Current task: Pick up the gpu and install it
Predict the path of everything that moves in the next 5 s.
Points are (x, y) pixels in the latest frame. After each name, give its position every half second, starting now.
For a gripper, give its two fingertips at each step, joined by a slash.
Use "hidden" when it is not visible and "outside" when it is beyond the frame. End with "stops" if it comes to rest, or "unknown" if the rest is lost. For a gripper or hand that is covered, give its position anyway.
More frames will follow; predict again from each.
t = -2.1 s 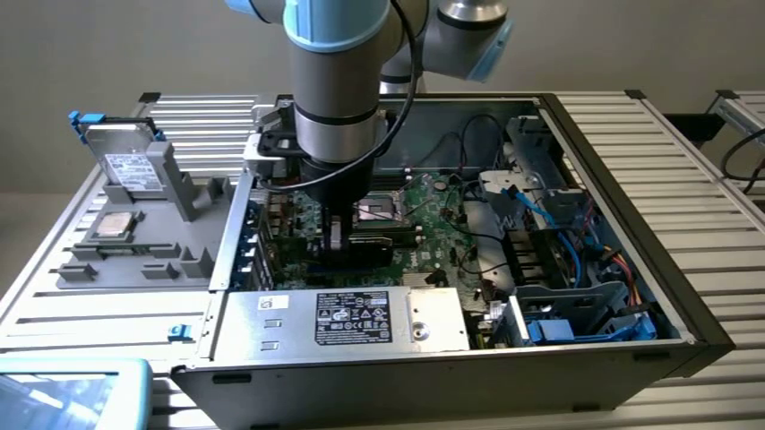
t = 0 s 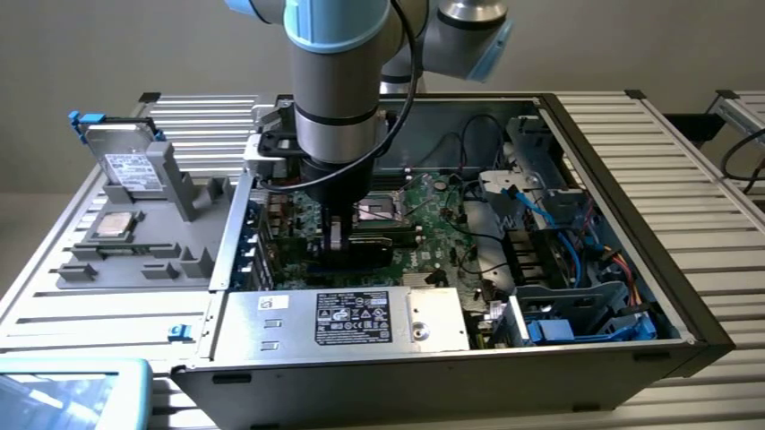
gripper: (339, 252)/(339, 263) (339, 252)/(339, 263) (339, 252)/(339, 263) (339, 252)/(339, 263) (339, 246)/(339, 266) (339, 237)/(338, 257) (338, 229)/(337, 249) (338, 222)/(337, 242) (337, 220)/(337, 240) stops

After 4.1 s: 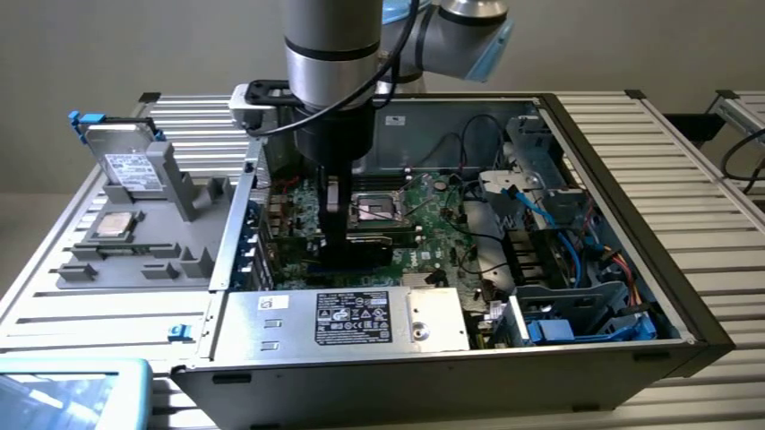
gripper: (337, 219)/(337, 239) (337, 217)/(337, 237) (337, 217)/(337, 233) (337, 223)/(337, 226) (332, 225)/(332, 226) (330, 226)/(330, 228) (330, 228)/(330, 229) (329, 230)/(329, 231) stops

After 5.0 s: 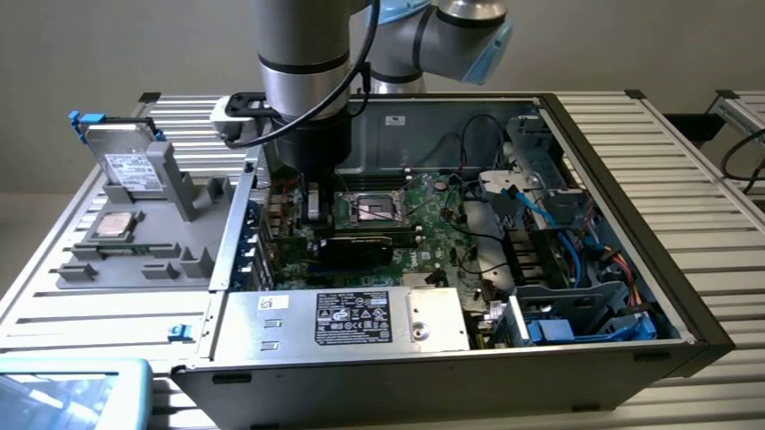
gripper: (325, 233)/(325, 234) (325, 235)/(325, 236) (324, 237)/(324, 238) (324, 238)/(324, 240) (324, 238)/(324, 239) (326, 230)/(326, 231) (345, 229)/(345, 231) (349, 232)/(349, 233) (346, 233)/(346, 234) stops

